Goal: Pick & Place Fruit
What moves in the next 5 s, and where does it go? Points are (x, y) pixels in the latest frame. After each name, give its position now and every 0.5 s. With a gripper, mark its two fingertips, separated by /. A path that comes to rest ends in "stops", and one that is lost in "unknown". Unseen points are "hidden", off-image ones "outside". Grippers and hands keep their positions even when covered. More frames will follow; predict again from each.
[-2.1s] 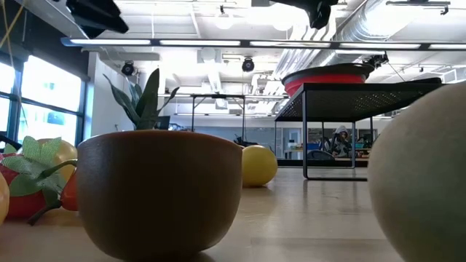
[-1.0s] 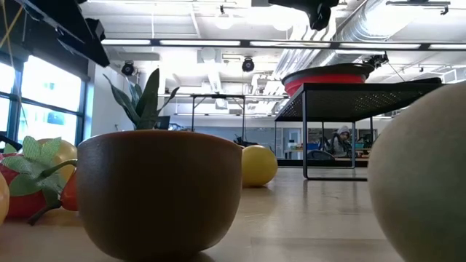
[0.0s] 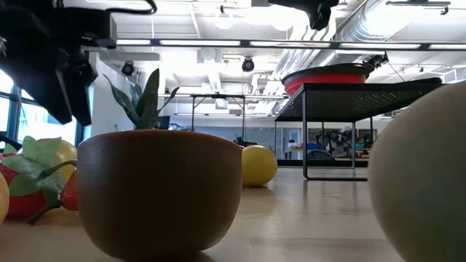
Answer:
robot's left gripper: (87, 125)/(69, 123) (86, 139)/(68, 139) (87, 145)/(68, 146) (99, 147)/(83, 145) (94, 152)/(75, 151) (93, 168)/(72, 172) (92, 168)/(71, 172) (90, 169)/(70, 172) (87, 170)/(71, 172) (85, 170)/(74, 171) (88, 169)/(78, 169)

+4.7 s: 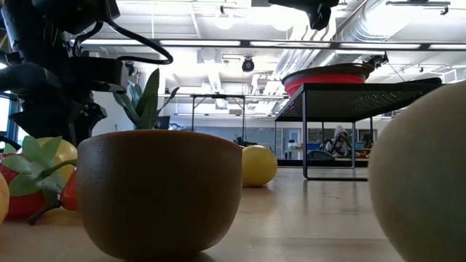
small orange fruit: hidden hidden hidden (146, 88) (187, 28) hidden hidden hidden hidden hidden hidden
robot's left gripper: (85, 170)/(74, 171) (89, 168)/(79, 168) (110, 141)/(104, 137) (149, 92)/(148, 81) (195, 33)/(194, 17) outside outside outside outside outside outside
robot's right gripper: outside outside outside outside outside outside outside outside outside/(231, 1) stops

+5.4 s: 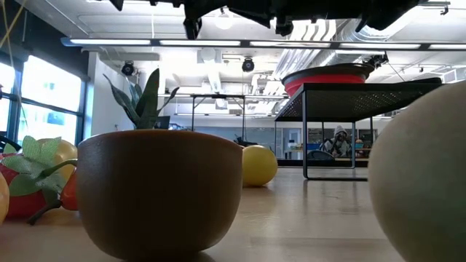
small orange fruit: hidden hidden hidden hidden hidden hidden hidden (294, 27) (298, 57) hidden hidden
robot's left gripper: outside outside (238, 2)/outside outside outside outside outside outside outside outside outside
robot's right gripper: (227, 1)/(229, 4) (228, 4)/(228, 4) (228, 4)/(228, 4) (228, 2)/(228, 3) (246, 1)/(246, 1) outside (291, 14)/(291, 14) (295, 38)/(295, 38) (307, 73)/(307, 73) (326, 92)/(326, 92) (325, 92)/(328, 93)

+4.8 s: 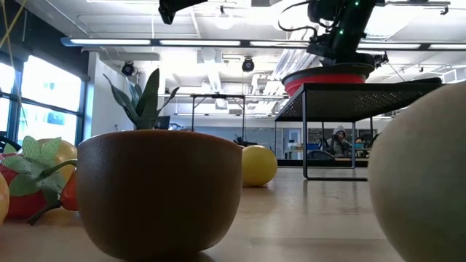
robot's left gripper: outside outside (209, 2)/outside (206, 12)/outside (199, 20)/outside outside (138, 17)/outside (47, 58)/(39, 20) outside outside outside
robot's right gripper: (326, 92)/(327, 92) (324, 83)/(329, 83) (312, 54)/(312, 54) (298, 30)/(298, 30) (291, 25)/(291, 25) outside outside outside (274, 4)/(274, 5) stops

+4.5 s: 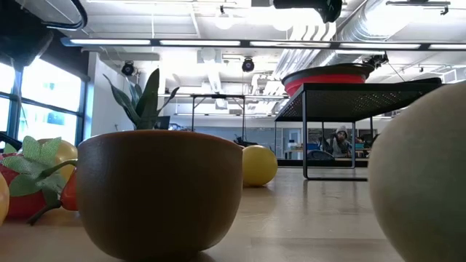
robot's left gripper: outside outside outside outside outside outside outside outside outside outside (101, 19)/(101, 19)
robot's right gripper: (274, 4)/(274, 4) (274, 4)/(274, 4) (274, 4)/(274, 4) (275, 4)/(275, 4) (275, 4)/(275, 5) (275, 4)/(275, 4) (275, 4)/(275, 4) (275, 4)/(275, 4) (275, 4)/(275, 4) (275, 2)/(275, 2) outside

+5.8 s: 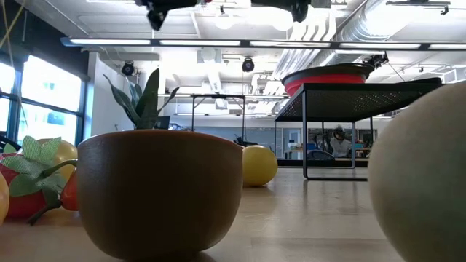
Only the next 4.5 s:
red strawberry: (207, 0) (221, 4) (225, 6) (225, 5) (232, 4) (236, 4) (236, 4) (236, 4) (246, 14) (263, 27)
robot's left gripper: (198, 4)/(198, 4) (217, 13)/(217, 13) (219, 17)/(219, 17) (219, 16)/(219, 16) (229, 12)/(229, 12) (230, 14)/(230, 14) (230, 15)/(230, 14) (230, 18)/(230, 14) outside (209, 10)/(208, 0)
robot's right gripper: outside outside (241, 9)/(244, 14) outside/(233, 13) outside/(231, 10) outside/(230, 7) outside/(230, 5) outside/(230, 5) outside/(230, 5) (255, 28)/(261, 30)

